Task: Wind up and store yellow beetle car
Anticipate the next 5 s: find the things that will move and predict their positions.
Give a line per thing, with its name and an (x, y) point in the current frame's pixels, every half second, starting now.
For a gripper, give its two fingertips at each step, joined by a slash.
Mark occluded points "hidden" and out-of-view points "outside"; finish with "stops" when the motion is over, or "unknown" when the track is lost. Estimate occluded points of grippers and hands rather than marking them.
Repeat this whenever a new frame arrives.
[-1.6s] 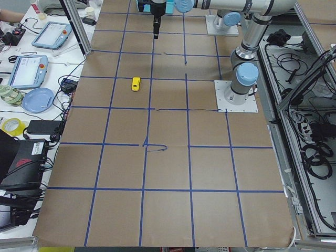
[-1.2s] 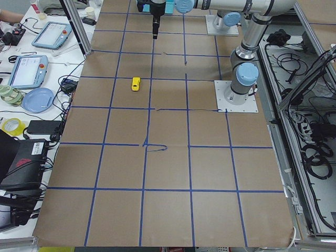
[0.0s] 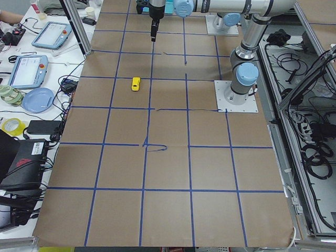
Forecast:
robot's left gripper: (154, 41)/(156, 31) (153, 41)/(156, 31) (153, 41)/(155, 31) (152, 40)/(155, 30) (150, 42)/(155, 32) (140, 51)/(151, 44) (130, 64)/(144, 62) (128, 76)/(142, 75) (131, 82)/(144, 81) (131, 84)/(144, 82) (133, 83)/(142, 83)

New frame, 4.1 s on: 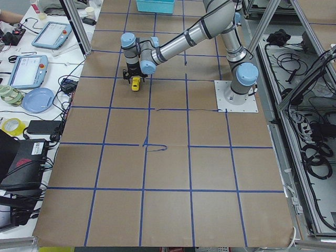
yellow toy beetle car: (136, 84) (136, 84) (136, 84) (136, 84) (135, 85) (134, 92) (133, 99) (132, 106) (138, 79) (144, 50) (149, 27)
robot's left gripper: (131, 83)/(144, 81) (132, 84)/(144, 82) (133, 83)/(142, 83) (133, 83)/(140, 83) (133, 84)/(139, 84) (132, 89)/(138, 90) (130, 97)/(136, 98) (130, 105)/(137, 106) (126, 104)/(138, 105) (126, 97)/(138, 98) (130, 76)/(142, 75)

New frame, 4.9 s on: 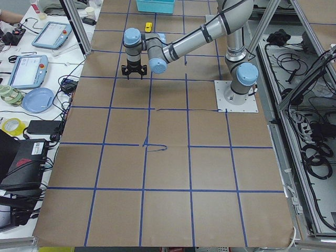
robot's left gripper: (129, 80)/(141, 80) (135, 61)/(147, 59) (143, 50)/(152, 43) (148, 47)/(152, 38) (150, 46)/(151, 35) (153, 45)/(153, 34) stops
robot's right gripper: outside outside outside outside outside (157, 5)/(148, 3) (155, 11)/(145, 10) (157, 15)/(147, 14) (154, 17)/(149, 16) (151, 14)/(146, 14) (151, 3)/(146, 3)

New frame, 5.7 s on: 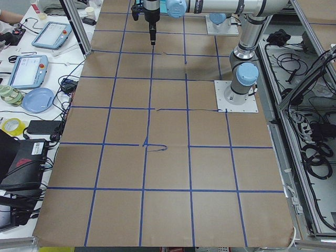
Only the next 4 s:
robot's right gripper: outside (162, 0)/outside (162, 3)/(158, 2) (163, 2)/(158, 1) outside outside outside outside outside

